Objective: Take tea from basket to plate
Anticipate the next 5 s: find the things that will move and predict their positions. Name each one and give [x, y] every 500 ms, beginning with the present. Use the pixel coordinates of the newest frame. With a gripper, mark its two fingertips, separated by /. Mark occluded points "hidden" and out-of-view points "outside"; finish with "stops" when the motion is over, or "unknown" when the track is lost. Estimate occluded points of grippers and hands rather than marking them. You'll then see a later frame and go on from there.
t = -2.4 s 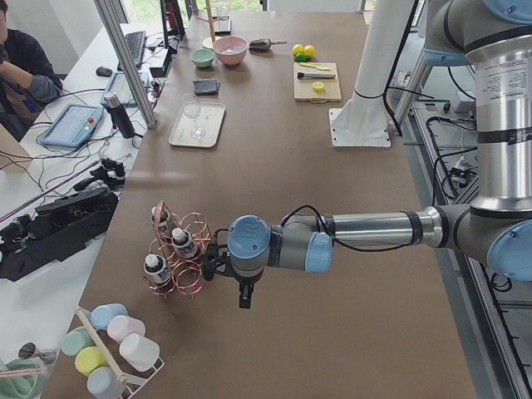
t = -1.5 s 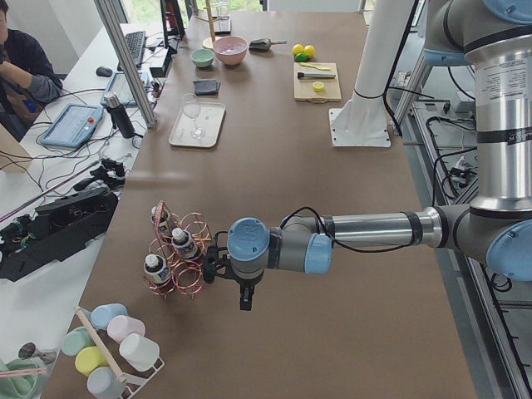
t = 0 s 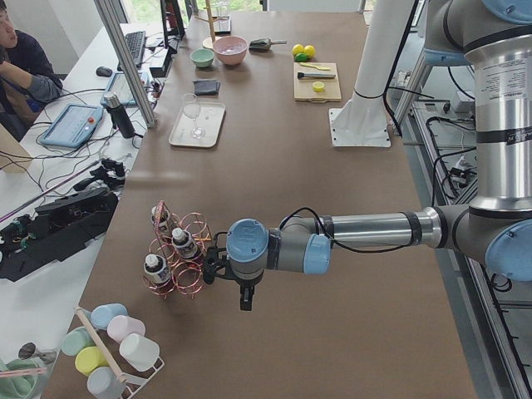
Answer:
copper wire basket: [179, 254] [179, 254] [179, 254] [179, 254] [179, 254] [179, 254] [179, 254] [179, 254] [179, 254] [179, 254] [183, 242]
tea bottle with white cap: [164, 225] [164, 225] [164, 225] [164, 225] [164, 225] [164, 225] [164, 225] [164, 225] [164, 225] [164, 225] [169, 215]
tea bottle with white cap: [159, 273] [159, 273] [159, 273] [159, 273] [159, 273] [159, 273] [159, 273] [159, 273] [159, 273] [159, 273] [164, 261]
tea bottle with white cap: [187, 247] [187, 247] [187, 247] [187, 247] [187, 247] [187, 247] [187, 247] [187, 247] [187, 247] [187, 247] [192, 235]
robot's left gripper: [247, 302]/[250, 271] [241, 298]/[245, 267] [218, 280]/[233, 253] [188, 263]/[215, 245] [156, 243]/[190, 234] [138, 227]/[172, 223] [147, 221]/[177, 218] [148, 221]/[172, 218] [150, 221]/[170, 219] [154, 221]/[166, 220] [156, 216]/[164, 215]

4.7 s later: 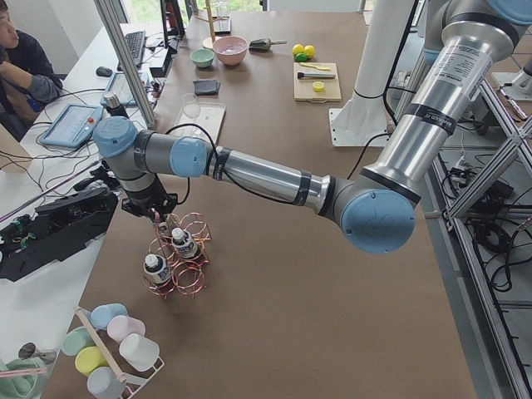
copper wire basket: [179, 254] [186, 236] [193, 218] [214, 183] [237, 146] [258, 114] [270, 108] [277, 110] [282, 111] stops
tea bottle with white cap: [164, 225] [172, 209] [179, 193] [202, 161] [228, 127] [251, 98] [261, 93] [266, 95] [270, 98] stops
tea bottle with white cap: [159, 273] [167, 254] [174, 235] [196, 198] [220, 159] [242, 126] [256, 121] [265, 122] [271, 123] stops
tea bottle with white cap: [187, 247] [196, 229] [204, 210] [224, 177] [247, 141] [267, 111] [279, 107] [285, 108] [290, 108] stops
robot's left gripper: [156, 220]/[164, 220] [158, 209]/[165, 209] [172, 177]/[180, 177] [201, 129]/[208, 129] [224, 86]/[231, 86] [248, 71]/[253, 71] [265, 70]/[271, 70] [275, 73]/[280, 72] [278, 74]/[284, 74] stops
robot's right gripper: [260, 6]/outside [260, 6]/outside [260, 7]/outside [261, 9]/[263, 1] [256, 25]/[255, 17] [247, 27]/[244, 19] [246, 31]/[238, 25] [246, 47]/[237, 42] [244, 56]/[233, 50] [252, 72]/[241, 65] [262, 72]/[250, 66]

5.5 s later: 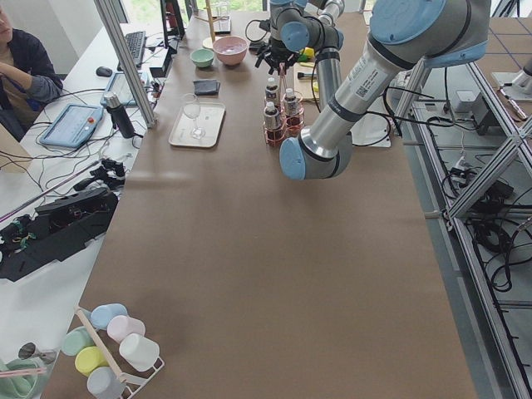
copper wire basket: [284, 112] [284, 112] [284, 112] [284, 112] [283, 112] [283, 112] [283, 112] [283, 111] [281, 108] [276, 108] [264, 113]
tea bottle with white cap: [272, 99] [272, 99] [272, 99] [271, 98] [271, 98] [267, 86] [264, 74] [259, 63] [239, 68] [217, 80] [203, 88]
tea bottle with white cap: [273, 124] [273, 124] [273, 124] [273, 124] [273, 124] [273, 124] [273, 123] [273, 123] [270, 121] [265, 120] [253, 126]
tea bottle with white cap: [292, 110] [292, 110] [292, 110] [291, 109] [291, 109] [291, 109] [290, 108] [290, 108] [289, 106] [284, 105] [273, 110]
robot's left gripper: [279, 75]/[284, 75] [279, 75]/[284, 75] [280, 75]/[285, 74] [280, 75]/[285, 74] [280, 75]/[285, 75] [280, 75]/[285, 74] [280, 75]/[285, 74] [280, 74]/[285, 74] [280, 74]/[285, 73] [277, 73]/[282, 72] [265, 70]/[271, 70]
robot's right gripper: [269, 74]/[256, 68] [273, 83]/[261, 76] [273, 86]/[262, 80] [269, 86]/[264, 83] [268, 84]/[263, 81] [268, 76]/[263, 73] [264, 61]/[259, 58] [256, 43]/[251, 41] [235, 51]/[231, 47] [207, 68]/[204, 64] [196, 73]/[193, 69]

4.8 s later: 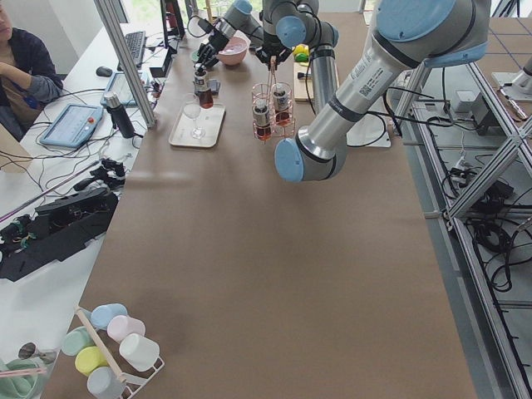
copper wire basket: [273, 107] [250, 124] [227, 140] [206, 162] [187, 195] [176, 219] [176, 230] [177, 233] [179, 236] [180, 238] [181, 240]
tea bottle with white cap: [262, 120] [236, 136] [210, 153] [186, 175] [165, 209] [154, 237] [155, 249] [156, 253] [157, 256] stops
tea bottle with white cap: [281, 105] [259, 121] [237, 136] [216, 157] [197, 189] [187, 213] [187, 224] [187, 228] [188, 231] stops
robot's left gripper: [270, 71]/[275, 70] [253, 74]/[259, 74] [224, 89]/[231, 90] [185, 120]/[192, 121] [159, 155]/[166, 156] [150, 184]/[157, 183] [153, 198]/[161, 197] [154, 202]/[161, 202] [155, 206]/[162, 206] stops
robot's right gripper: [197, 71]/[194, 67] [194, 76]/[191, 72] [194, 79]/[191, 75] [195, 81]/[192, 77] [199, 81]/[192, 72] [200, 78]/[192, 69] [218, 55]/[210, 46] [238, 52]/[234, 44] [247, 42]/[246, 34] [250, 17]/[248, 7] outside

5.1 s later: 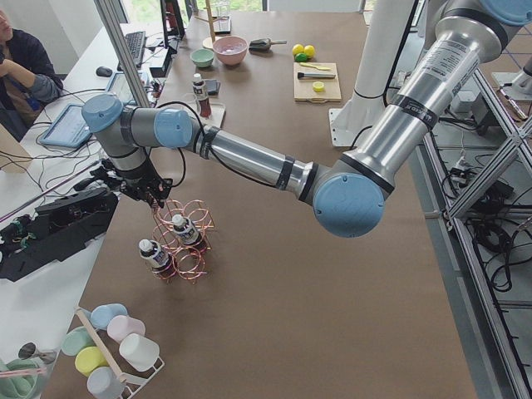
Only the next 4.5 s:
robot's left gripper: [155, 207]/[163, 206] [155, 207]/[163, 206] [150, 206]/[167, 205] [145, 199]/[177, 196] [185, 230]/[215, 213] [217, 260]/[237, 233] [238, 274]/[244, 242] [255, 300]/[260, 269] [261, 305]/[264, 274] [259, 302]/[261, 272]

